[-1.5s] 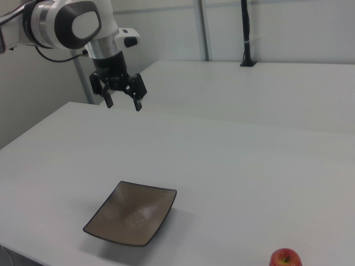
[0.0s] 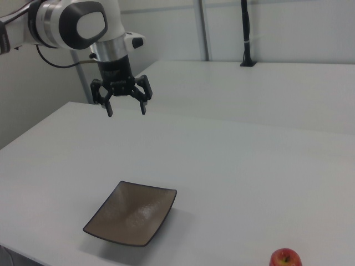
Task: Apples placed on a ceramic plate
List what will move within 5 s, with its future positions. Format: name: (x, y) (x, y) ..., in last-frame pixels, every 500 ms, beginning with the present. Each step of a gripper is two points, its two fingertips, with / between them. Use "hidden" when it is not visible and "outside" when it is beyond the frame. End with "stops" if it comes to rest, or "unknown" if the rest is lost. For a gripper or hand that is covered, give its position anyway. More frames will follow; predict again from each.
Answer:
red apple: (286, 264) (286, 264) (286, 264) (286, 264) (286, 264) (286, 264) (286, 264) (286, 264) (268, 244) (241, 212) (214, 180)
gripper: (143, 113)/(113, 115) (140, 117)/(108, 119) (160, 130)/(126, 130) (215, 141)/(177, 144) (267, 181)/(226, 184) (283, 224)/(242, 224) (295, 250)/(256, 253) (304, 259)/(266, 264) outside (299, 256)/(269, 262) (244, 187)/(216, 192)

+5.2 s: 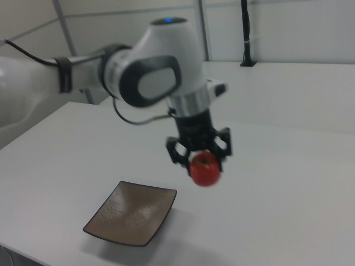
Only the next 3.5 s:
red apple: (205, 169) (152, 153) (137, 171) (131, 195) (131, 203) (131, 209) stops
gripper: (221, 171)/(194, 175) (164, 154)/(138, 154) (140, 176)/(117, 174) (144, 198)/(122, 197) (143, 209)/(122, 209) (147, 207)/(119, 208) (151, 174)/(124, 176) (144, 119)/(116, 118)

